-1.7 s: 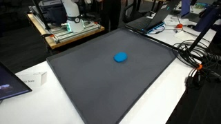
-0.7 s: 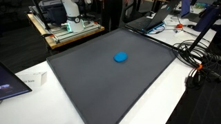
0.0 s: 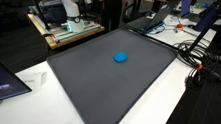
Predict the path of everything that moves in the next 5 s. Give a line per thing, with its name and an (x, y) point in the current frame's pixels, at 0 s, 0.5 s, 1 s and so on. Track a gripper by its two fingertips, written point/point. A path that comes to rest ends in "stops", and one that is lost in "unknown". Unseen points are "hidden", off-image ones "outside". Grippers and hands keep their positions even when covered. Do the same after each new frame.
gripper: outside (125, 6)/(137, 4) (126, 13)/(138, 13) (127, 22)/(140, 24) (128, 31)/(140, 34) (125, 38)/(137, 42) (125, 37)/(136, 43) (127, 38)/(137, 44) (126, 37)/(135, 43) (126, 37)/(136, 43) (121, 33)/(131, 41)

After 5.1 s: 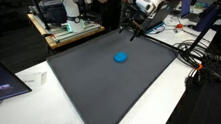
gripper: (120, 33)/(130, 41) (119, 32)/(128, 38) (119, 32)/(128, 36) (117, 36)/(127, 38) (117, 41)/(128, 40) (120, 46)/(133, 42) (121, 49)/(133, 44) (118, 54)/(130, 48) (116, 57)/(129, 52) (114, 63)/(126, 58) (112, 68)/(124, 62)

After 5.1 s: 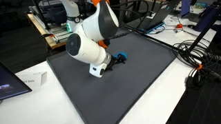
gripper: (112, 69)/(123, 63) (107, 69)/(118, 62) (104, 59)/(113, 50) (103, 50)/(113, 41) (105, 45)/(116, 39) (104, 44)/(115, 41) (105, 44)/(116, 40) (108, 42)/(119, 39) (114, 39)/(125, 36) (117, 38)/(128, 36) (117, 43)/(129, 41)

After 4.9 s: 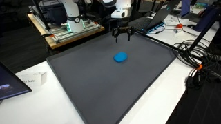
gripper: (117, 42)/(129, 41) (118, 47)/(128, 46) (117, 50)/(128, 50) (117, 53)/(128, 52) (117, 54)/(128, 54) (120, 56)/(125, 56) (122, 56)/(123, 56) (120, 56)/(124, 56) (117, 53)/(127, 53) (114, 47)/(125, 48) (114, 37)/(126, 39)

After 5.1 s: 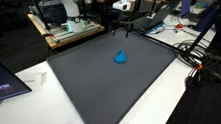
gripper: (114, 36)/(126, 37) (118, 27)/(129, 29) (123, 22)/(134, 24) (123, 22)/(135, 24) (126, 21)/(137, 23) (130, 21)/(140, 25) (135, 26)/(142, 30) (138, 32)/(142, 35) (138, 37)/(141, 39) (138, 38)/(139, 41) (137, 42)/(138, 44)

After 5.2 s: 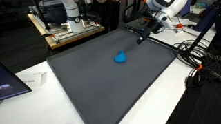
gripper: (138, 42)/(138, 44) (134, 43)/(136, 42) (133, 43)/(138, 41) (133, 46)/(140, 42) (132, 49)/(140, 44) (125, 48)/(134, 43) (120, 44)/(130, 39) (118, 44)/(128, 37) (117, 46)/(127, 38) (115, 48)/(125, 40) (112, 49)/(122, 41)

